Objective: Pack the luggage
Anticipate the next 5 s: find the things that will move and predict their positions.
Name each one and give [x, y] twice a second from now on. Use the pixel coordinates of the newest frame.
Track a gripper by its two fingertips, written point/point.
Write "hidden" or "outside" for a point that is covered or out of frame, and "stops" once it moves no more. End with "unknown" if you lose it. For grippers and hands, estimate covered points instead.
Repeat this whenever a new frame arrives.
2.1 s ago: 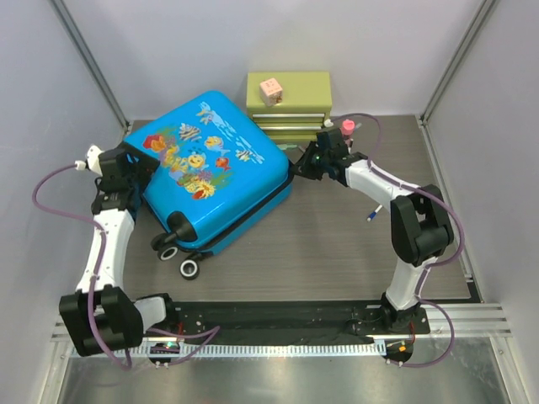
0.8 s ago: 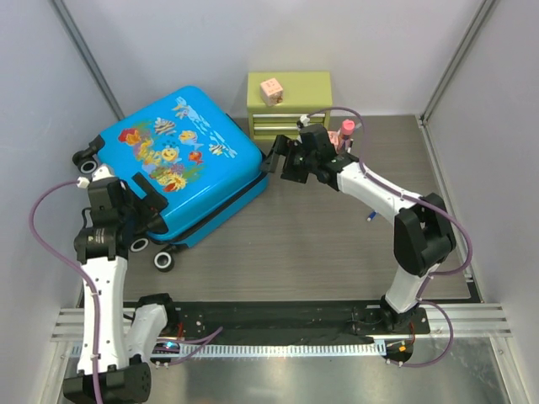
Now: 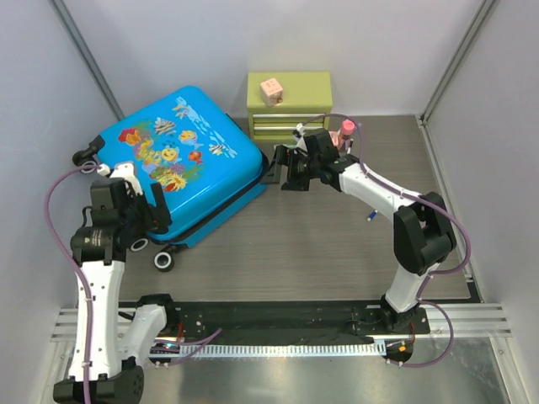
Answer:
blue suitcase with fish pictures: [179, 170] [179, 170] [179, 170] [180, 170] [192, 174] [192, 188] [192, 196] stops
robot's left gripper: [135, 220]/[168, 212] [122, 225]/[157, 216] [92, 240]/[120, 216] [99, 243]/[125, 221] [97, 222]/[121, 200] [89, 199]/[110, 175] [96, 199]/[118, 176] [87, 184]/[111, 159] [120, 168]/[150, 150] [125, 172]/[156, 155] [128, 179]/[159, 162]
robot's right gripper: [261, 183]/[281, 188] [277, 146]/[296, 155] [261, 158]/[281, 164] [259, 167]/[274, 169] [271, 188]/[275, 188] [256, 229]/[263, 229] [298, 210]/[321, 212] [284, 217]/[302, 218] [268, 207]/[279, 209] [261, 202]/[270, 206] [259, 203]/[264, 207]

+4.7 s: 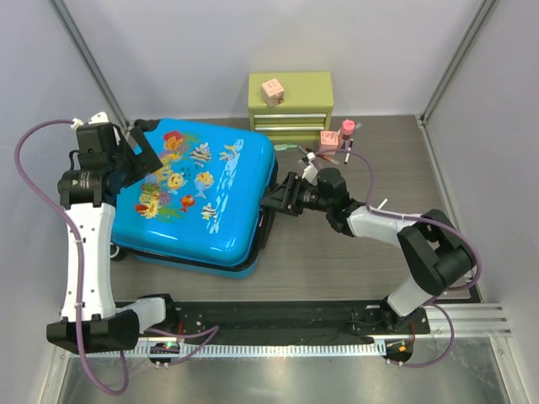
robot's left gripper: [127, 178]/[158, 161] [129, 182]/[159, 165] [135, 187]/[164, 169] [137, 192]/[166, 175] [137, 193]/[166, 175] [138, 192]/[167, 175] [139, 191]/[169, 176] [141, 192]/[171, 177] stops
robot's right gripper: [260, 203]/[268, 208] [259, 204]/[262, 207] [260, 200]/[264, 204] [267, 199]/[271, 203] [282, 193]/[284, 194] [288, 202]/[292, 204] [284, 228]/[295, 226] [279, 227]/[291, 217] [277, 231]/[288, 219] [280, 223]/[289, 215] [284, 217]/[285, 215]

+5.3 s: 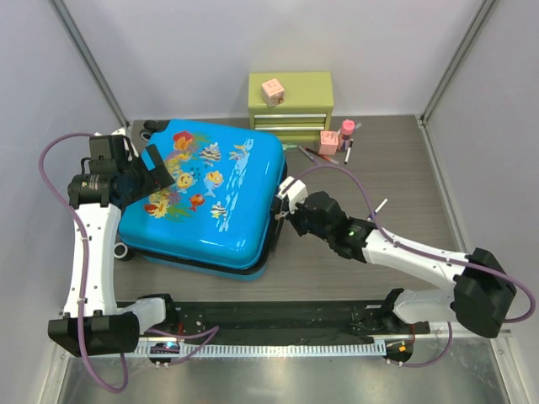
blue suitcase with fish pictures: [200, 199] [200, 199] [200, 199] [200, 199] [201, 200] [203, 202] [206, 205] stops
robot's right gripper: [286, 215]/[288, 213] [278, 241]/[292, 217] [279, 228]/[292, 201] [275, 229]/[284, 203] [278, 222]/[279, 219] [280, 227]/[281, 223] [275, 246]/[276, 242] [271, 262]/[272, 259] [267, 262]/[280, 238] [267, 270]/[276, 241] [270, 258]/[276, 243]

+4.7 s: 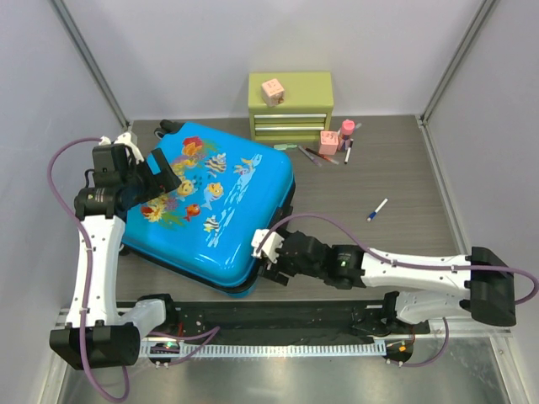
robot's right gripper: [267, 269]/[275, 243] [271, 254]/[275, 244] [274, 254]/[274, 253] [271, 265]/[272, 264] [266, 282]/[266, 281] [256, 289]/[261, 277] [260, 281]/[273, 257] [261, 274]/[270, 257] [267, 268]/[267, 268] [258, 287]/[258, 286] [255, 294]/[255, 294]

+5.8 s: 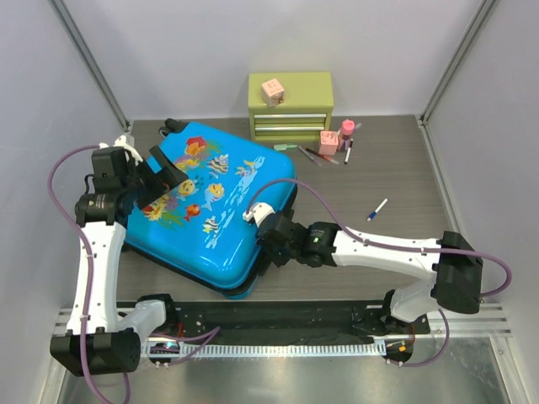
blue suitcase with fish pictures: [210, 208] [199, 194] [188, 181] [185, 178] [188, 176] [195, 173] [198, 173] [198, 173] [200, 174] [205, 177] [211, 180]
robot's left gripper: [162, 192]/[186, 176] [163, 188]/[188, 175] [193, 204]/[216, 204] [208, 236]/[231, 238] [221, 236]/[245, 238] [218, 233]/[243, 235] [219, 232]/[244, 233] [220, 232]/[245, 232] [220, 232]/[245, 231] [205, 223]/[233, 225] [136, 186]/[168, 174]
robot's right gripper: [271, 251]/[271, 251] [270, 219]/[270, 218] [265, 196]/[266, 196] [265, 196]/[265, 196] [269, 206]/[269, 205] [263, 224]/[263, 224] [255, 238]/[255, 237] [245, 245]/[246, 244] [245, 245]/[245, 244] [253, 249]/[253, 248] [264, 252]/[265, 251]

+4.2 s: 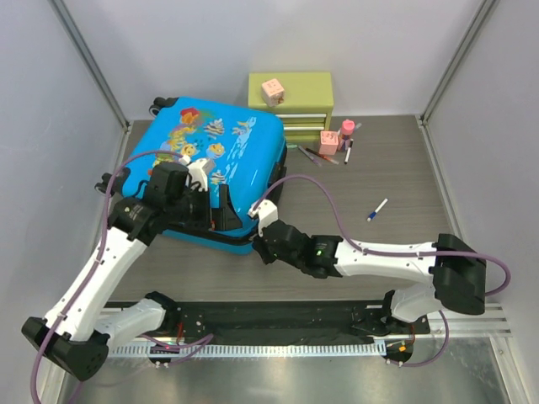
blue suitcase with fish pictures: [201, 175] [208, 178] [214, 181] [215, 182] [220, 184] [220, 188] [219, 192] [218, 187] [216, 180] stops
robot's left gripper: [215, 221]/[241, 222] [180, 202]/[212, 201] [121, 185]/[150, 168] [134, 178]/[159, 162] [141, 177]/[166, 162] [140, 173]/[164, 157] [151, 172]/[174, 156] [119, 196]/[147, 176] [114, 201]/[130, 174] [117, 189]/[124, 161] [131, 177]/[134, 162]
robot's right gripper: [253, 246]/[253, 245] [257, 250]/[257, 250] [266, 252]/[267, 251] [269, 252]/[269, 251] [272, 255]/[272, 255] [258, 267]/[259, 266] [243, 271]/[244, 270] [241, 265]/[242, 264] [247, 255]/[247, 254] [249, 253]/[250, 253] [251, 253]/[251, 252]

